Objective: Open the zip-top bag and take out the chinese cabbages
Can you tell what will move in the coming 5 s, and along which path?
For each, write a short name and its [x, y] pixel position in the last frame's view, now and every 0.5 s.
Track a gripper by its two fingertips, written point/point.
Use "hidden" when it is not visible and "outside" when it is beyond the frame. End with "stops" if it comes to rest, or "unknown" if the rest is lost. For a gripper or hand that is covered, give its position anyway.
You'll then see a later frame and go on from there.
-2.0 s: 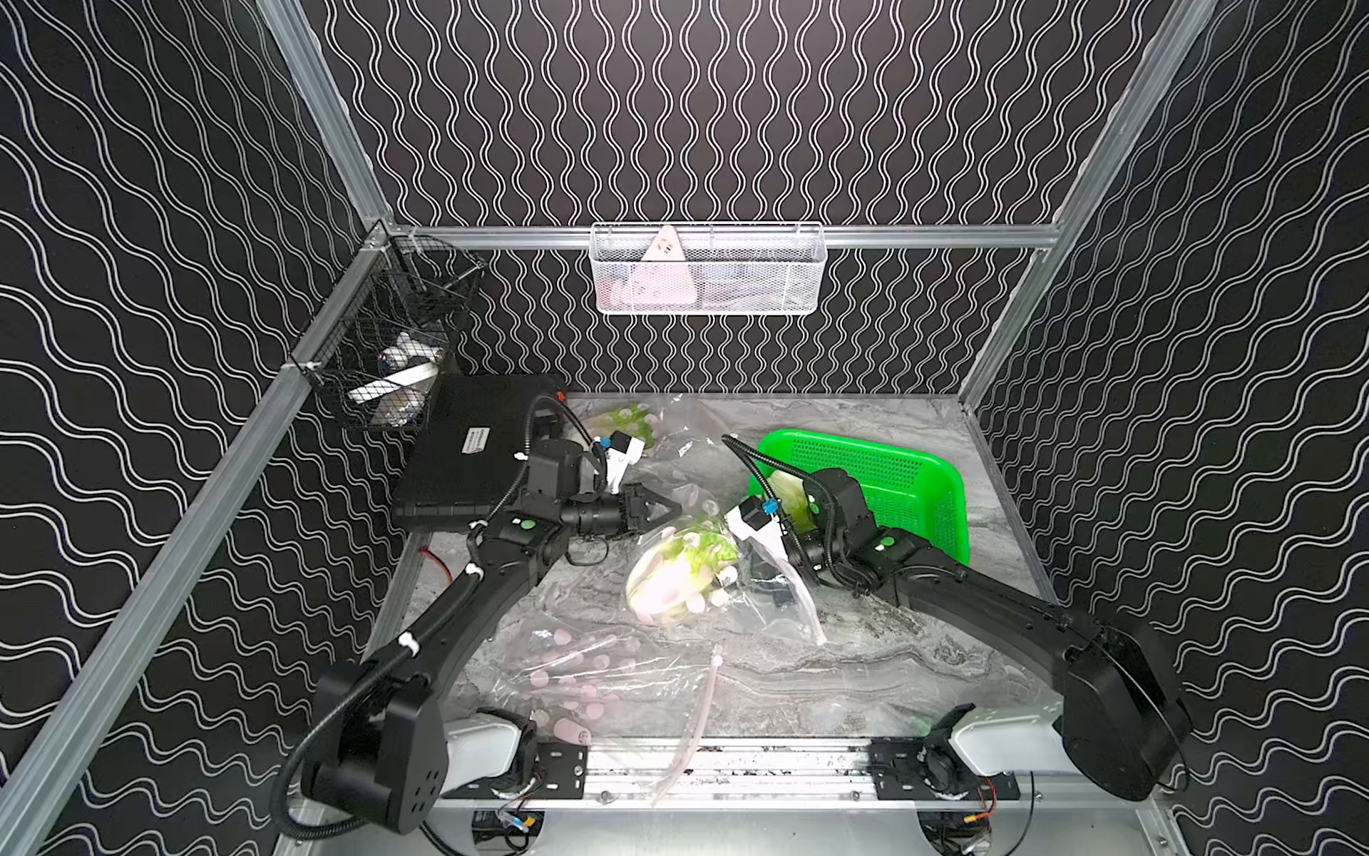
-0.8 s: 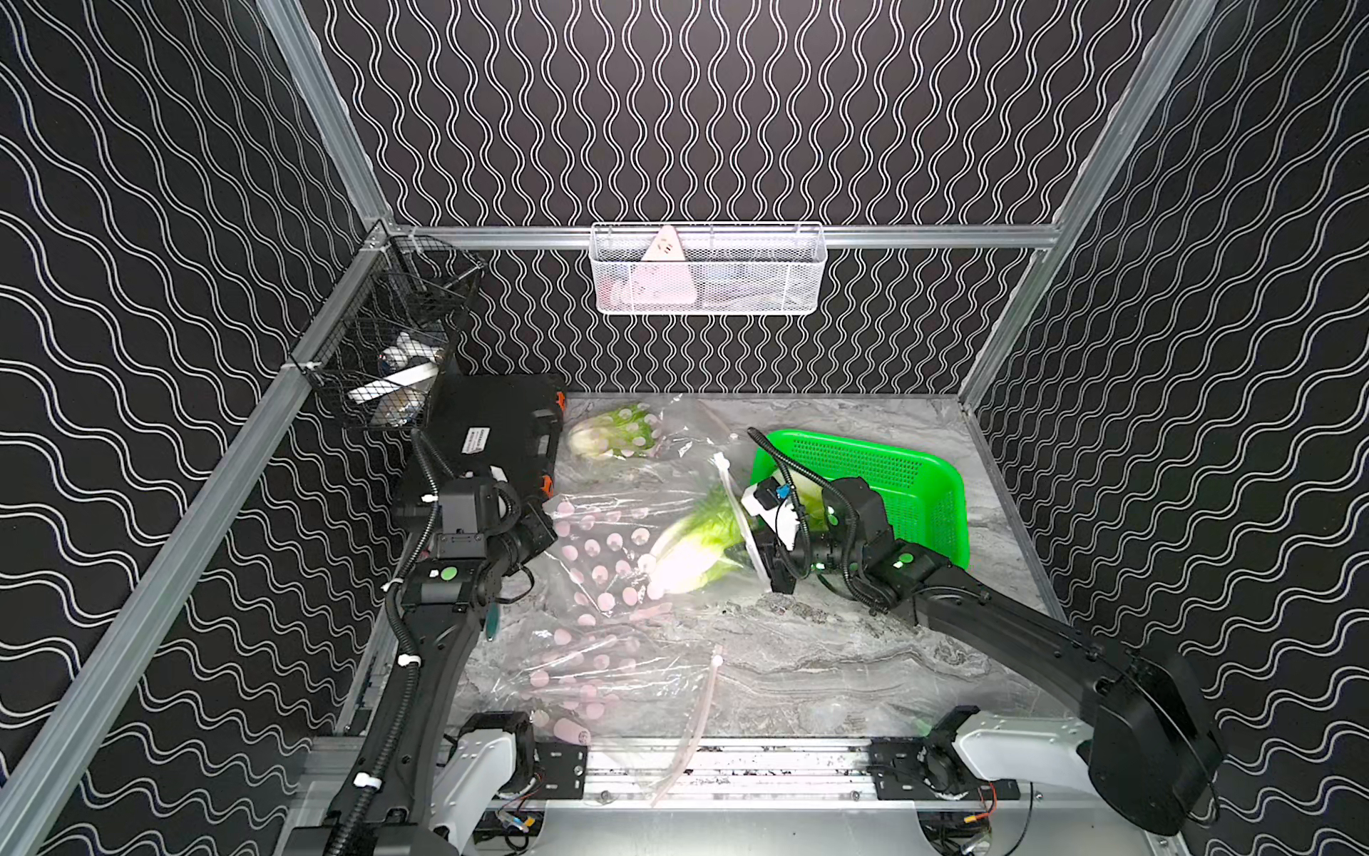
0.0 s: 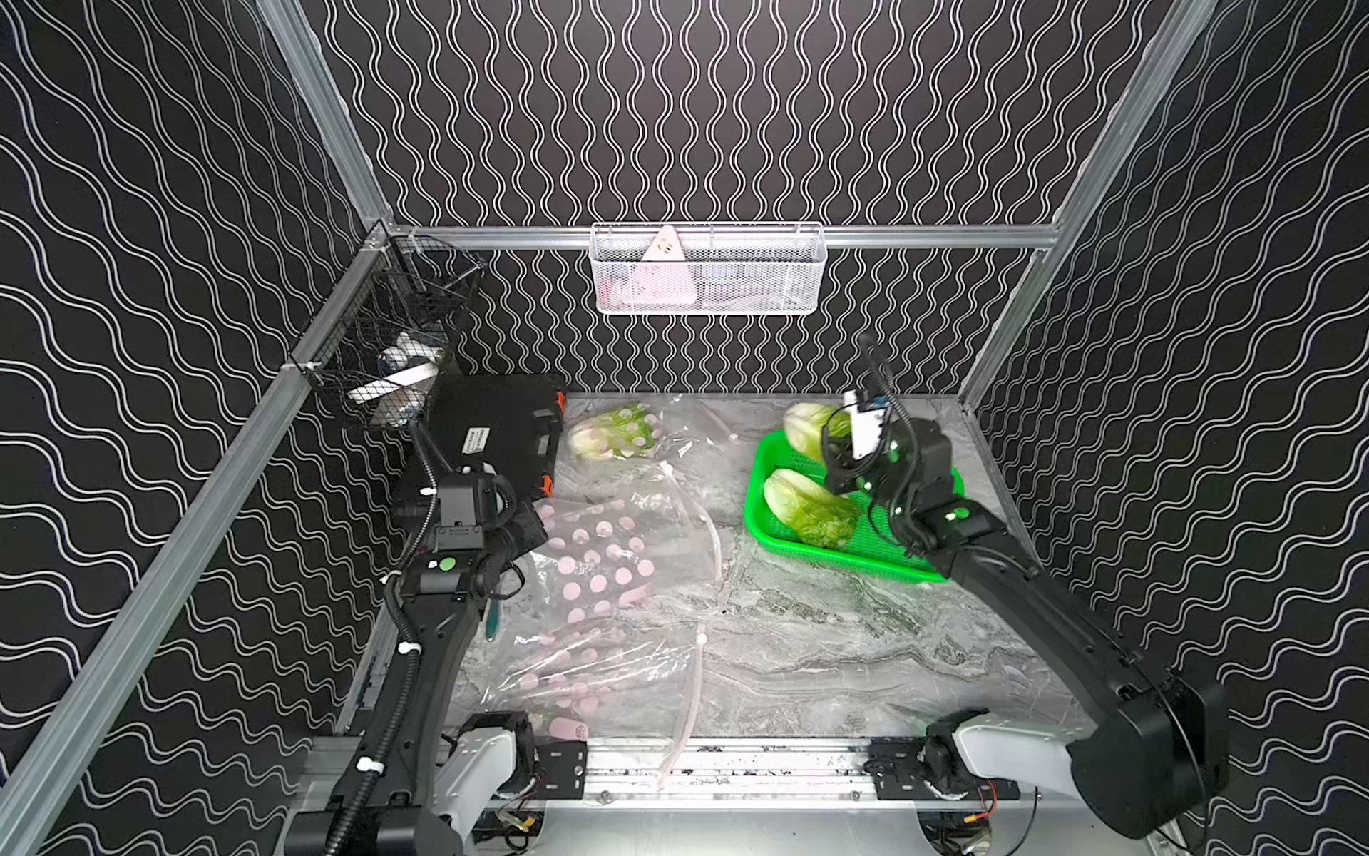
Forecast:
chinese cabbage: [826, 434] [809, 470] [812, 486] [827, 481] [880, 479] [916, 504] [901, 517] [894, 520] stops
chinese cabbage: [811, 507] [813, 509] [817, 508] [829, 499] [838, 490] [833, 490] [830, 489] stops
robot's left gripper: [530, 520]/[531, 519] [502, 522]/[553, 496] [503, 516]/[555, 492] [511, 515]/[561, 493] [529, 510]/[578, 490] [582, 498]/[632, 494] [584, 500]/[634, 498] [583, 502]/[634, 500] [586, 502]/[637, 501] [588, 504]/[639, 503] [597, 509]/[646, 508]
robot's right gripper: [822, 441]/[823, 440] [818, 464]/[819, 465] [810, 489]/[811, 490] [842, 466]/[844, 466] [882, 453]/[884, 453] [932, 483]/[934, 484] [906, 510]/[909, 511] [853, 498]/[892, 522] [843, 484]/[882, 506] [904, 467]/[952, 491] [894, 496]/[932, 520]

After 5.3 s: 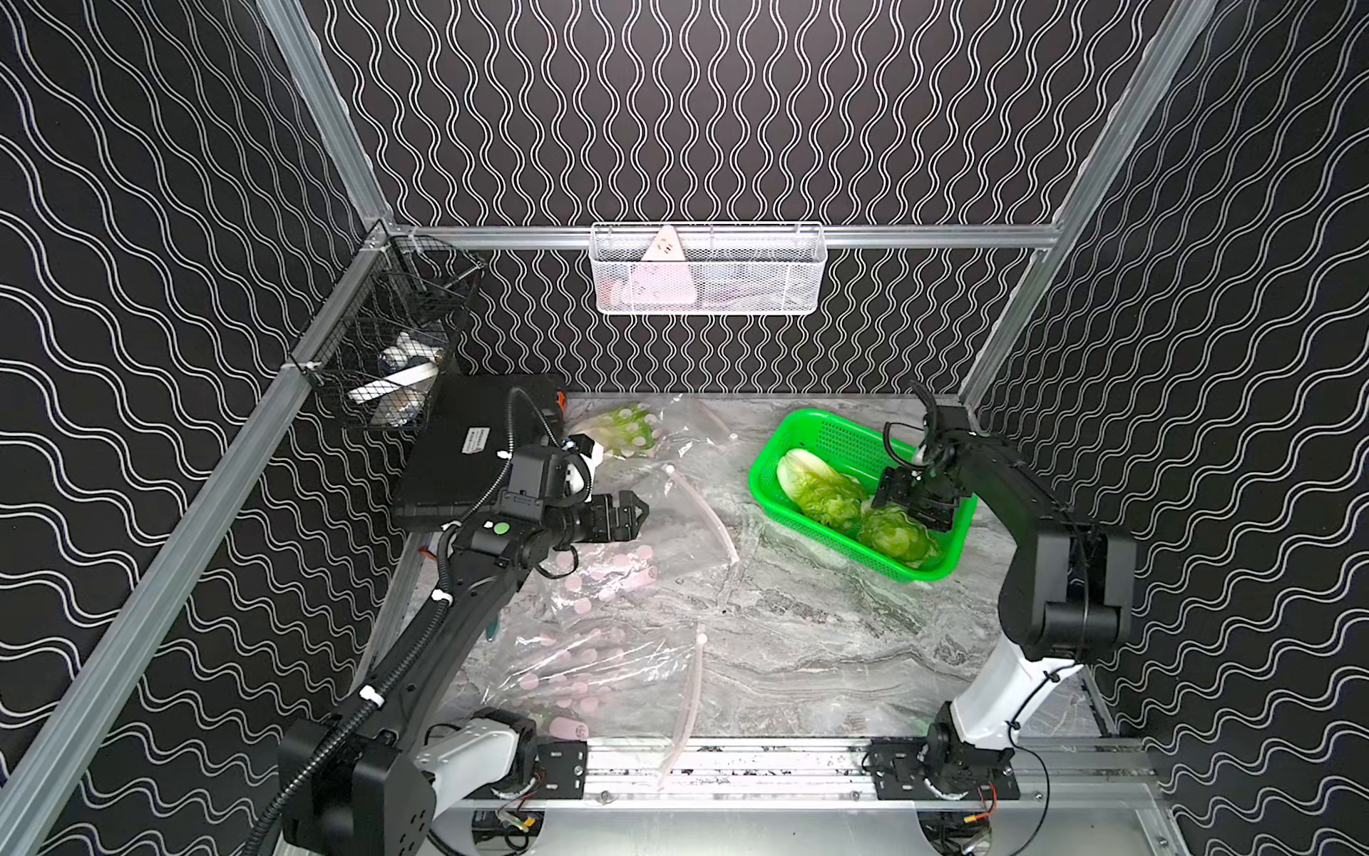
chinese cabbage: [896, 531] [898, 535] [931, 537] [920, 539] stops
small chinese cabbage: [612, 432] [612, 432] [612, 432] [612, 432] hidden [612, 432] [612, 432] [602, 432] hidden [625, 473] [623, 480]
clear zip-top bag: [650, 437] [650, 437] [650, 437] [650, 437] [650, 437] [650, 437] [649, 437] [637, 435] [630, 439] [641, 464] [643, 479]
robot's left gripper: [599, 511]/[648, 510] [600, 510]/[648, 509] [600, 506]/[649, 506] [600, 501]/[650, 499] [649, 472]/[699, 475] [680, 477]/[722, 453] [697, 462]/[717, 430] [688, 413]/[688, 411] [690, 434]/[691, 433] [663, 473]/[664, 472] [657, 491]/[659, 491]
robot's right gripper: [875, 506]/[916, 523] [887, 514]/[906, 520] [926, 508]/[944, 515] [925, 472]/[967, 491] [905, 482]/[946, 499] [883, 480]/[920, 492] [846, 501]/[878, 509] [845, 529]/[877, 535] [805, 499]/[832, 493] [733, 508]/[754, 476] [681, 524]/[697, 479]

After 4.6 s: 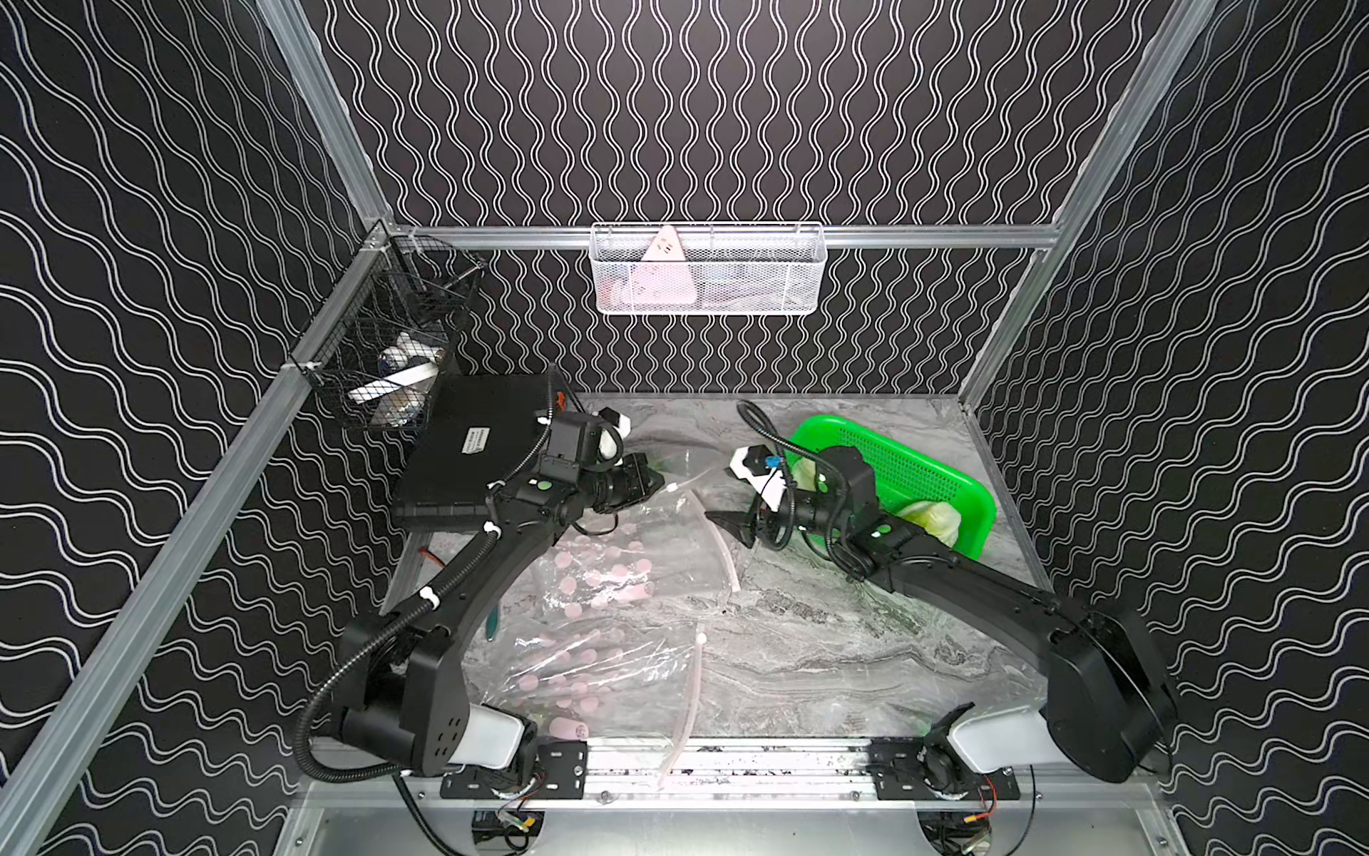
small chinese cabbage: [625, 473] [623, 483] [621, 493] [624, 500] [628, 506] [627, 511] [627, 511] [627, 511] [628, 515] [631, 521] [635, 527]
clear zip-top bag: [646, 473] [642, 482] [639, 491] [640, 499] [645, 507] [651, 516] [652, 516] [652, 516] [652, 519] [651, 526] [651, 531]
pink-dotted zip-top bag: [635, 563] [634, 573] [634, 582] [633, 587] [634, 590] [635, 595] [635, 595] [635, 595] [636, 599] [638, 605] [640, 610]
robot's left gripper: [661, 479]/[662, 479] [656, 495]/[657, 494] [651, 493]/[652, 493] [650, 491]/[651, 491] [581, 471]/[634, 477] [600, 455]/[646, 487] [607, 457]/[655, 492] [608, 462]/[656, 500] [613, 471]/[660, 511] [636, 480]/[658, 510] [674, 519]/[684, 560]
robot's right gripper: [706, 513]/[725, 473] [677, 523]/[694, 479] [678, 512]/[681, 500] [679, 521]/[681, 513] [696, 521]/[697, 519] [721, 553]/[736, 523] [715, 550]/[732, 523] [701, 580]/[713, 552] [698, 553]/[703, 543] [703, 534]/[703, 533] [702, 535]/[702, 534]

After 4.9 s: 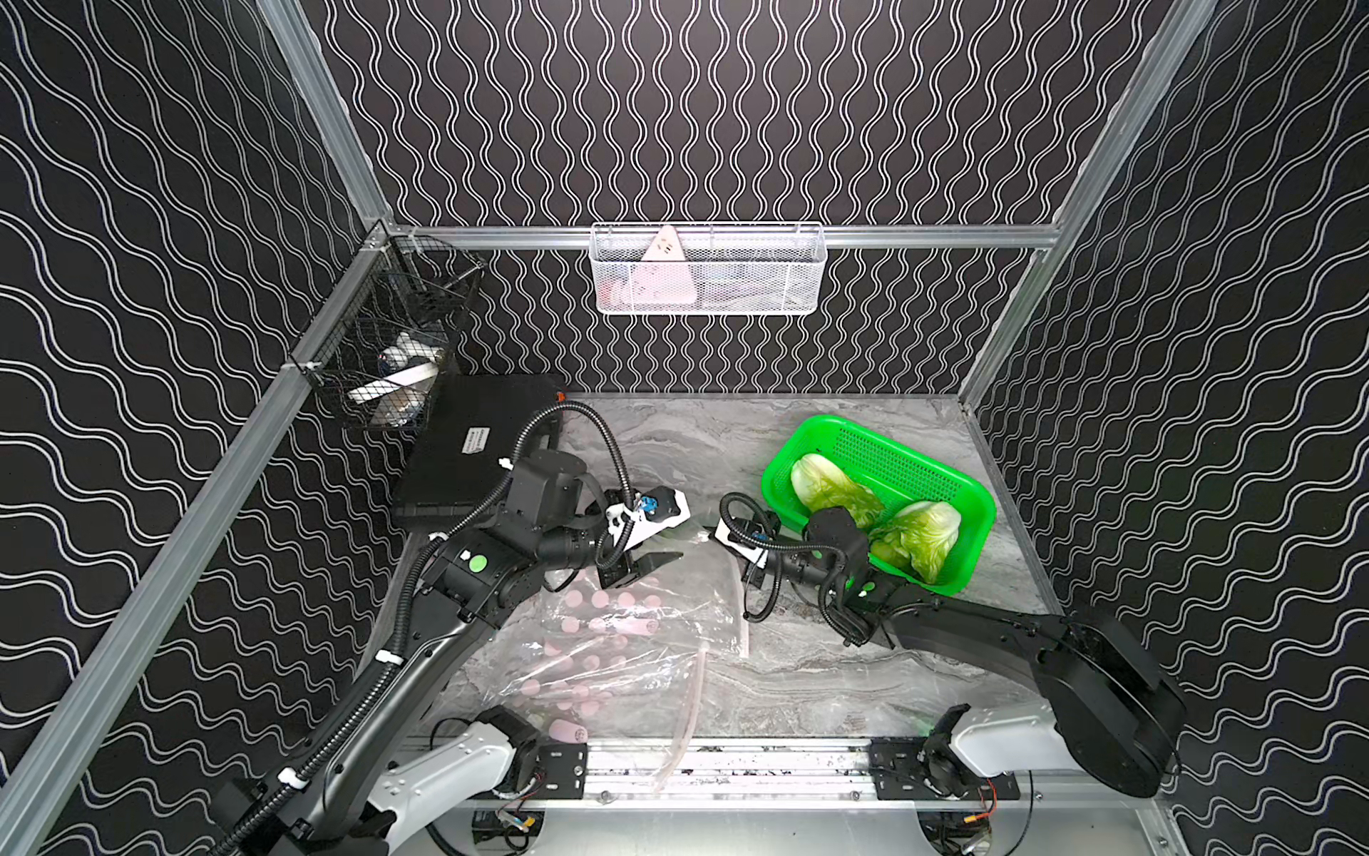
robot's left gripper: [669, 514]/[680, 555] [692, 534]/[697, 565] [696, 542]/[697, 545] [691, 550]/[692, 552] [691, 552]/[691, 555] [689, 553]/[689, 556] [683, 552]/[684, 554] [672, 549]/[673, 551] [657, 544]/[658, 546] stops
robot's right gripper: [702, 532]/[703, 531] [702, 537]/[702, 536] [705, 539]/[706, 535] [704, 557]/[712, 523] [695, 559]/[698, 542] [694, 555]/[696, 544] [694, 554]/[695, 549] [701, 561]/[701, 557] [718, 560]/[719, 556] [730, 552]/[731, 549] [736, 556]/[746, 536]

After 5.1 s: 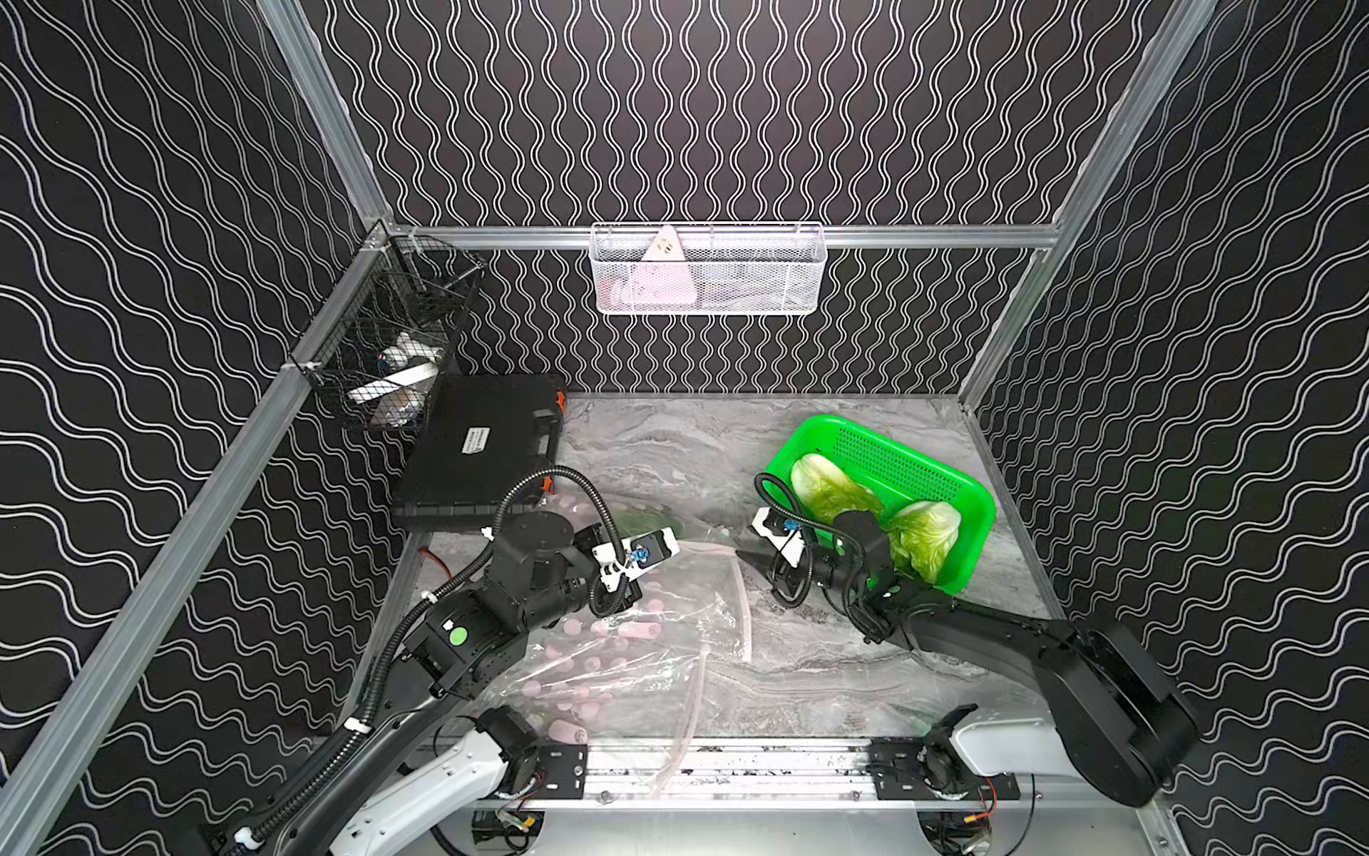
robot's left gripper: [658, 545]/[659, 547] [674, 551]/[675, 553] [676, 552]/[676, 554] [677, 552]/[678, 554] [677, 551]/[678, 553] [676, 542]/[677, 545] stops
robot's right gripper: [738, 551]/[749, 529] [736, 532]/[740, 524] [717, 552]/[719, 549] [728, 551]/[731, 547] [716, 559]/[718, 555] [716, 559]/[718, 555] [715, 558]/[717, 555] [716, 563]/[718, 559] [718, 554]/[722, 548] stops

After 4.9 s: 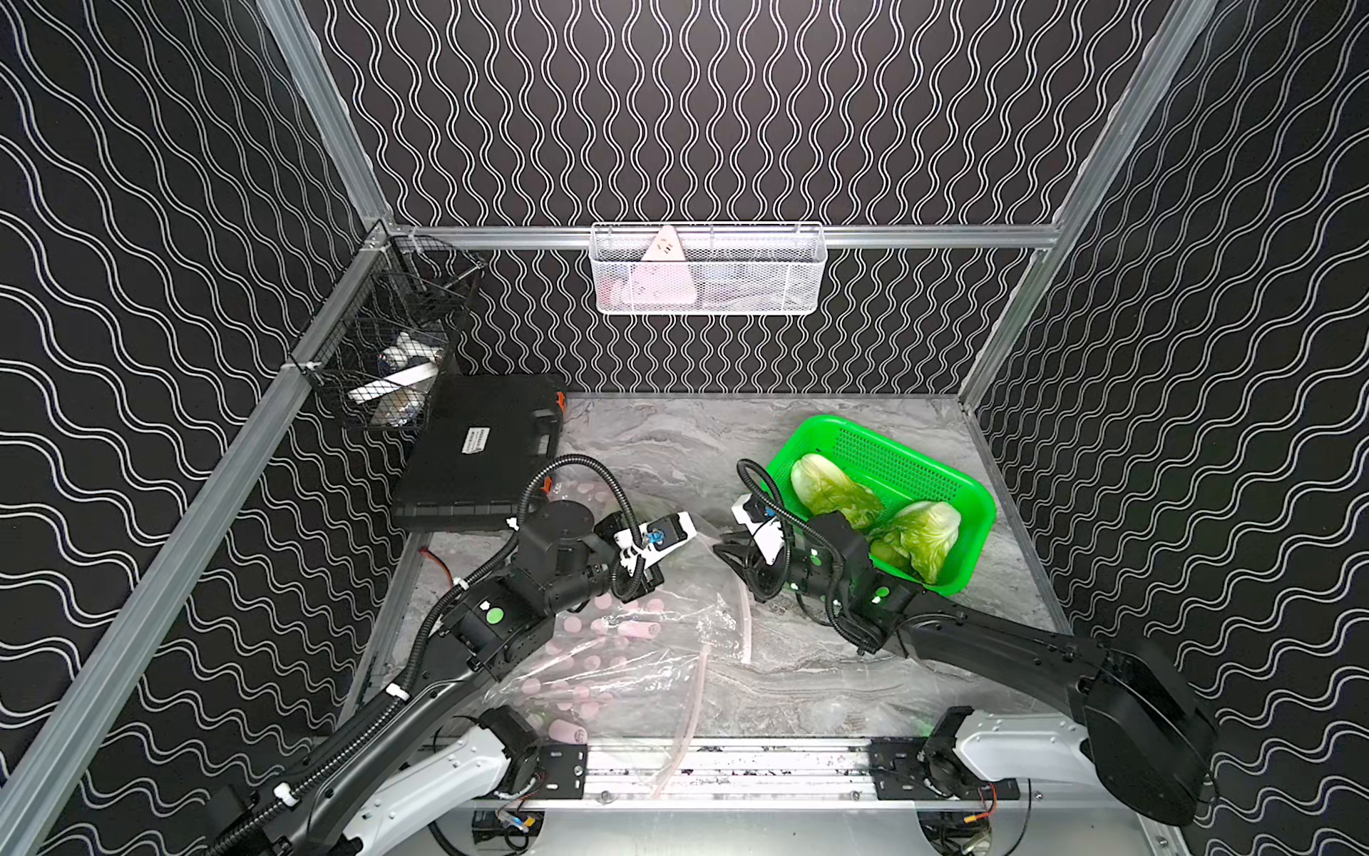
robot's left gripper: [682, 533]/[683, 535] [685, 532]/[686, 534] [686, 532]/[687, 534] [687, 531]/[688, 533] [688, 530]/[689, 532] [689, 531]/[690, 533] [690, 531]/[691, 533] [689, 530]/[690, 532] [692, 530]/[693, 532] [701, 537]/[702, 539] [647, 449]/[701, 487]
robot's right gripper: [714, 548]/[722, 539] [709, 555]/[716, 545] [706, 549]/[714, 540] [723, 549]/[734, 541] [732, 547]/[737, 544] [720, 554]/[725, 551] [707, 566]/[711, 562] [706, 564]/[710, 560] [702, 567]/[713, 559] [679, 540]/[704, 525] [686, 530]/[707, 519]

